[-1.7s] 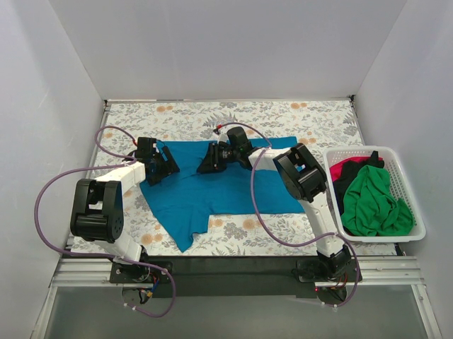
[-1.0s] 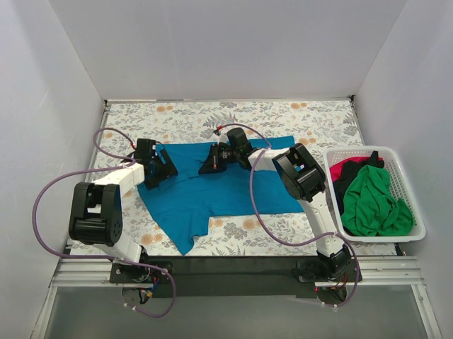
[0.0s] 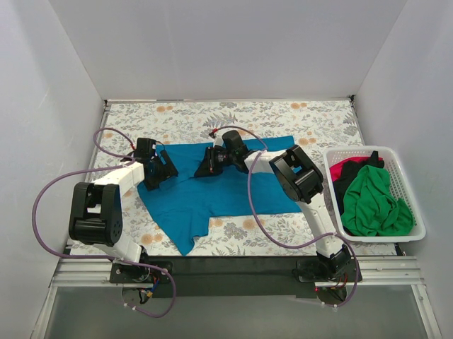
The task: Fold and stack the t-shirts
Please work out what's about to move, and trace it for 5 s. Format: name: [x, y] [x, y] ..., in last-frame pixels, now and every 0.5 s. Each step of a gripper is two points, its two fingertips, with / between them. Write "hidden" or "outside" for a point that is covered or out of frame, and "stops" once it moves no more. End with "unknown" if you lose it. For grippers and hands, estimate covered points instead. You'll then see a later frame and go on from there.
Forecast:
teal t-shirt: [219, 185] [219, 185] [219, 185] [219, 185] [219, 184] [217, 173] [217, 169] stops
robot's left gripper: [160, 185]/[177, 175] [160, 183]/[175, 173] [157, 188]/[170, 178] [152, 158]/[161, 150] [150, 154]/[154, 150] [148, 147]/[153, 141] [140, 140]/[154, 126] [135, 191]/[150, 174] [147, 204]/[160, 192] [148, 205]/[157, 196] [154, 198]/[155, 197]
robot's right gripper: [195, 174]/[196, 175] [199, 173]/[199, 173] [200, 174]/[204, 175] [241, 143]/[247, 143] [266, 144]/[271, 146] [272, 133]/[278, 135] [279, 131]/[290, 135] [284, 172]/[299, 173] [291, 186]/[305, 186] [291, 189]/[305, 190] [296, 194]/[309, 196]

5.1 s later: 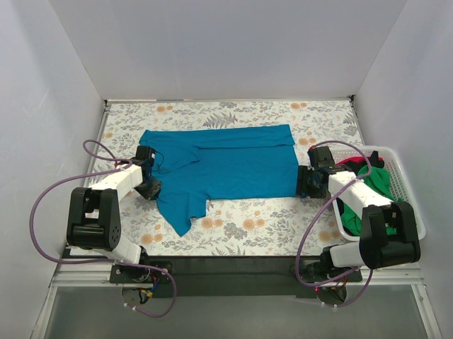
teal t-shirt: [217, 169] [216, 170] [216, 170] [214, 174] [210, 168] [209, 161] [208, 158] stops
robot's left gripper: [154, 198]/[155, 197] [152, 201]/[153, 199] [152, 201]/[153, 200] [148, 199]/[149, 198] [146, 182]/[147, 181] [146, 167]/[147, 166] [148, 160]/[149, 159] [146, 161]/[148, 160] [146, 162]/[148, 160] [136, 168]/[153, 154] [152, 204]/[169, 192]
robot's right gripper: [298, 194]/[310, 196] [298, 194]/[308, 195] [302, 193]/[304, 194] [305, 190]/[305, 190] [301, 169]/[301, 169] [298, 160]/[298, 160] [298, 163]/[298, 163] [296, 158]/[296, 158] [294, 158]/[294, 158] [281, 145]/[293, 146] [234, 172]/[243, 170]

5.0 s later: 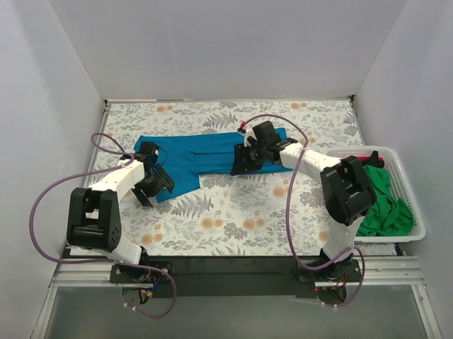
robot's left gripper: [152, 205]/[169, 193] [154, 206]/[167, 197] [159, 202]/[163, 199] [164, 178]/[165, 177] [165, 153]/[166, 152] [170, 129]/[171, 128] [172, 125]/[173, 124] [164, 127]/[177, 118] [149, 157]/[163, 145] [148, 181]/[164, 169] [149, 181]/[164, 170]
robot's right gripper: [231, 173]/[240, 172] [205, 186]/[212, 185] [194, 185]/[200, 184] [200, 185]/[206, 183] [217, 183]/[224, 180] [235, 184]/[243, 181] [244, 183]/[252, 180] [256, 168]/[264, 166] [249, 166]/[255, 164] [241, 163]/[251, 156] [239, 166]/[249, 158]

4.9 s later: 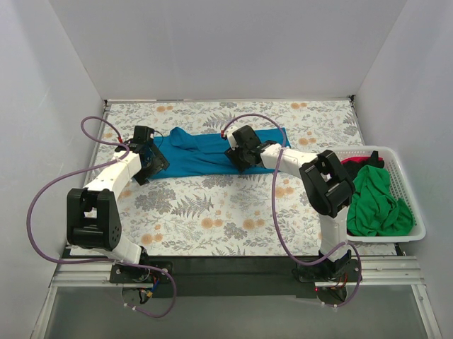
robot's left gripper: [148, 181]/[164, 170] [149, 181]/[164, 170] [148, 182]/[164, 170] [149, 182]/[165, 171] [148, 183]/[164, 172] [148, 185]/[164, 174] [148, 185]/[164, 174] [135, 182]/[149, 168] [132, 185]/[144, 168] [135, 181]/[143, 169] [135, 183]/[137, 181]
robot's right gripper: [239, 166]/[249, 158] [242, 164]/[251, 155] [247, 144]/[257, 136] [226, 162]/[236, 149] [225, 165]/[234, 152] [231, 151]/[241, 139] [255, 145]/[267, 134] [284, 149]/[300, 149] [283, 160]/[296, 165] [282, 164]/[294, 171] [292, 168]/[292, 168]

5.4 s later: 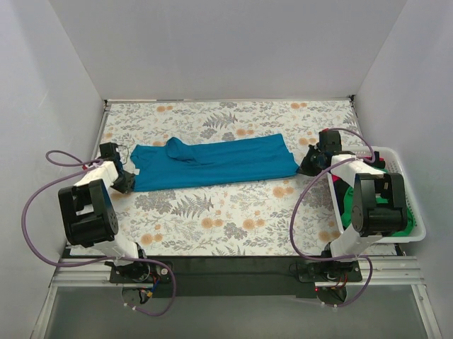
teal t-shirt: [211, 163] [212, 169] [212, 169] [212, 169] [212, 169] [212, 169] [212, 169] [213, 170] [218, 173] stops
robot's left gripper: [130, 190]/[131, 189] [122, 204]/[132, 187] [136, 172]/[151, 152] [171, 167]/[186, 151] [189, 155]/[205, 142] [177, 152]/[194, 138] [136, 196]/[147, 182] [132, 200]/[141, 188] [134, 147]/[147, 134] [157, 144]/[174, 133] [172, 165]/[187, 156]
robot's right gripper: [299, 171]/[299, 171] [298, 177]/[305, 179] [271, 155]/[287, 154] [269, 166]/[284, 164] [271, 168]/[287, 165] [269, 171]/[283, 169] [266, 174]/[278, 173] [270, 182]/[282, 182] [262, 220]/[273, 216] [261, 188]/[271, 182] [261, 198]/[271, 193]

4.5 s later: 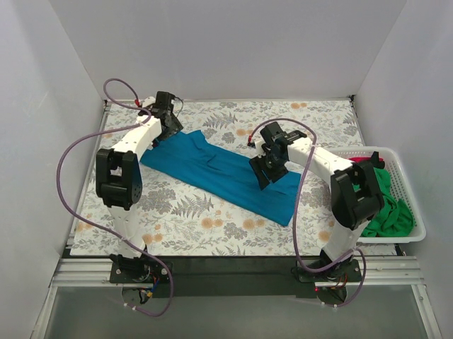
teal t-shirt: [219, 173] [220, 174] [223, 179] [223, 178] [224, 177] [224, 177] [224, 177] [224, 177] [224, 177] [224, 185] [226, 196]
robot's left gripper: [157, 144]/[174, 133] [172, 165]/[187, 156] [183, 140]/[200, 134] [209, 131]/[229, 127] [202, 122]/[223, 116] [207, 147]/[227, 148] [195, 184]/[212, 183] [187, 215]/[203, 213] [201, 189]/[211, 188] [202, 201]/[210, 200] [194, 204]/[210, 202]
robot's right gripper: [261, 188]/[271, 182] [261, 198]/[271, 193] [227, 233]/[233, 226] [223, 233]/[229, 225] [257, 166]/[266, 166] [253, 141]/[260, 144] [239, 164]/[245, 167] [246, 189]/[251, 191] [244, 160]/[249, 161] [238, 176]/[242, 177] [250, 177]/[254, 179]

